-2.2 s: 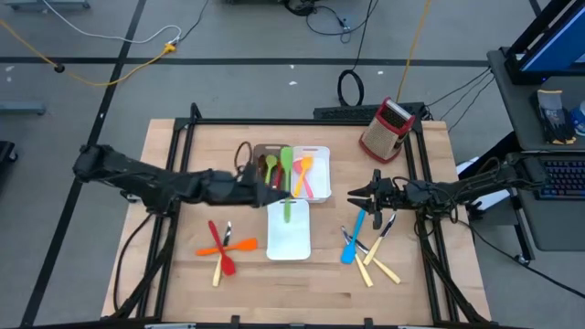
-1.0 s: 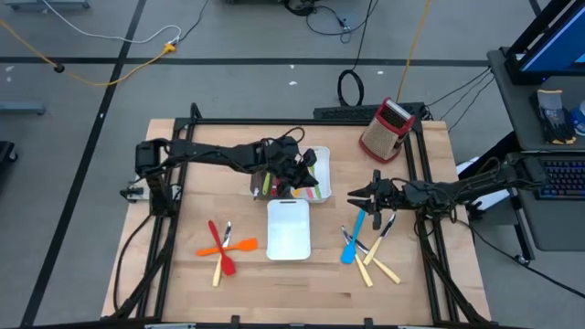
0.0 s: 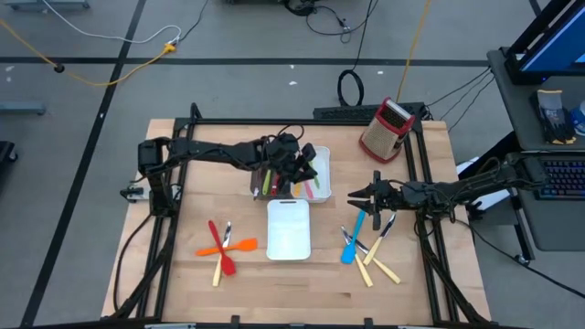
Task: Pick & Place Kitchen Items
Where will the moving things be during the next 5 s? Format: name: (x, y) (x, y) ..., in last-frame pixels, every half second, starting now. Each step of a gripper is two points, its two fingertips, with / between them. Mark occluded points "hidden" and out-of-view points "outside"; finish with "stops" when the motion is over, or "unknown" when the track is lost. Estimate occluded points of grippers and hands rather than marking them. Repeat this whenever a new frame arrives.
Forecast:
robot's left gripper: (315, 176)/(317, 173) (317, 175)/(323, 168) (302, 193)/(305, 191) (238, 231)/(239, 232) (217, 222)/(217, 222) (217, 223)/(216, 225) (220, 231)/(215, 238) (223, 231)/(213, 245) stops

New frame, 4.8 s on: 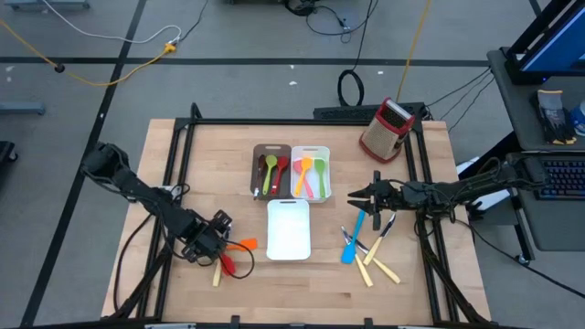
red spatula: (222, 249) (224, 245) (227, 241) (229, 238) (230, 228) (274, 210) (304, 188) (317, 178) (318, 179) (315, 180) (312, 180)
robot's left gripper: (222, 235)/(211, 246) (217, 238)/(213, 243) (220, 233)/(220, 234) (222, 228)/(222, 228) (223, 224)/(223, 225) (271, 229)/(271, 230) (303, 197)/(303, 197) (321, 189)/(322, 189) (316, 183)/(316, 183) (312, 179)/(312, 179) (315, 183)/(315, 183)

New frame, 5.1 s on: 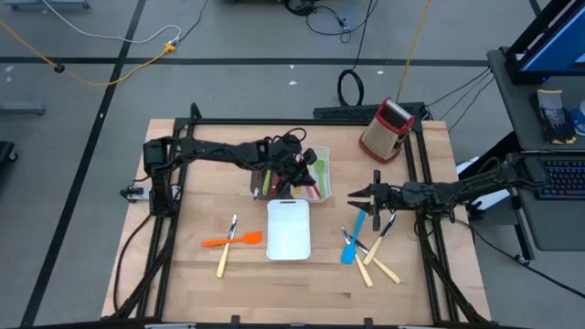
robot's left gripper: (315, 182)/(315, 182) (314, 179)/(316, 177) (312, 180)/(318, 175) (320, 179)/(325, 174) (320, 193)/(324, 191) (312, 206)/(312, 206) (277, 237)/(277, 238) (240, 243)/(240, 243) (218, 247)/(218, 248) (210, 247)/(213, 254) (209, 244)/(212, 259)

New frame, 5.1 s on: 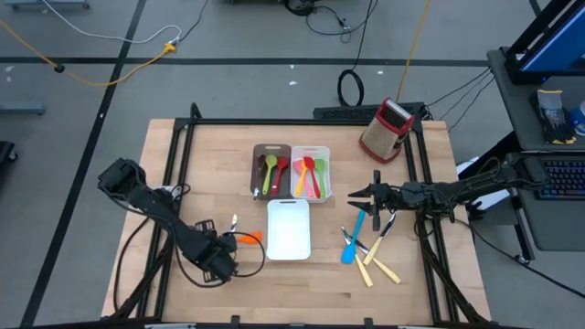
orange spatula: (234, 240) (234, 240) (234, 240) (234, 240) (234, 240) (234, 240) (234, 240) (234, 237) (233, 233) (232, 219) (251, 197)
robot's left gripper: (210, 243)/(213, 259) (212, 242)/(214, 256) (216, 238)/(220, 252) (211, 232)/(214, 246) (217, 233)/(220, 246) (217, 236)/(220, 249) (215, 234)/(218, 247) (217, 239)/(218, 244) (214, 239)/(214, 241) (210, 234)/(211, 235) (240, 217)/(241, 218)

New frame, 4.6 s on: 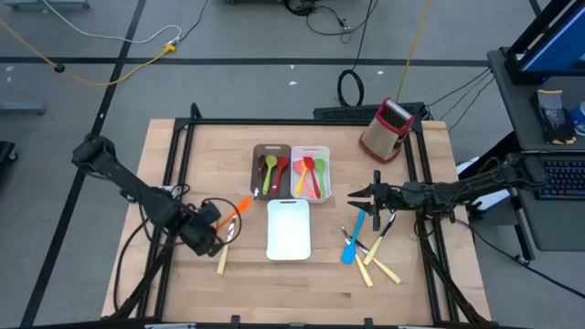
orange spatula: (232, 216) (256, 192) (279, 171) (293, 171) (306, 171) (314, 172) (314, 175) stops
robot's left gripper: (215, 231)/(216, 233) (248, 212)/(249, 213) (276, 195)/(276, 195) (285, 189)/(285, 189) (308, 180)/(308, 180) (314, 190)/(314, 190) (306, 183)/(306, 183) (315, 184)/(315, 184) (311, 183)/(311, 183) (310, 180)/(313, 178) (299, 181)/(300, 181)

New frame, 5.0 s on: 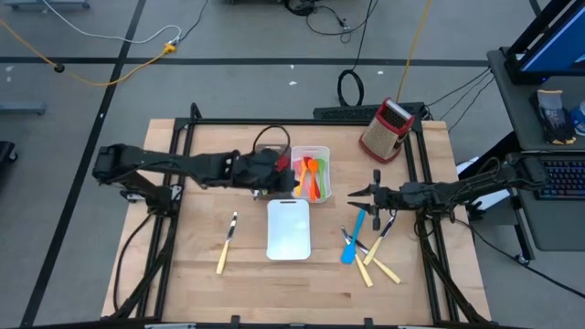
robot's left gripper: (299, 181)/(300, 181) (284, 180)/(284, 181) (272, 180)/(273, 180) (255, 184)/(255, 184) (239, 187)/(240, 187) (229, 184)/(229, 185) (227, 185)/(227, 186) stops
robot's right gripper: (348, 202)/(348, 196) (348, 203)/(348, 197) (347, 202)/(348, 197) (347, 204)/(347, 199) (346, 204)/(346, 198) (350, 214)/(348, 208) (353, 226)/(351, 220) (362, 230)/(358, 221) stops

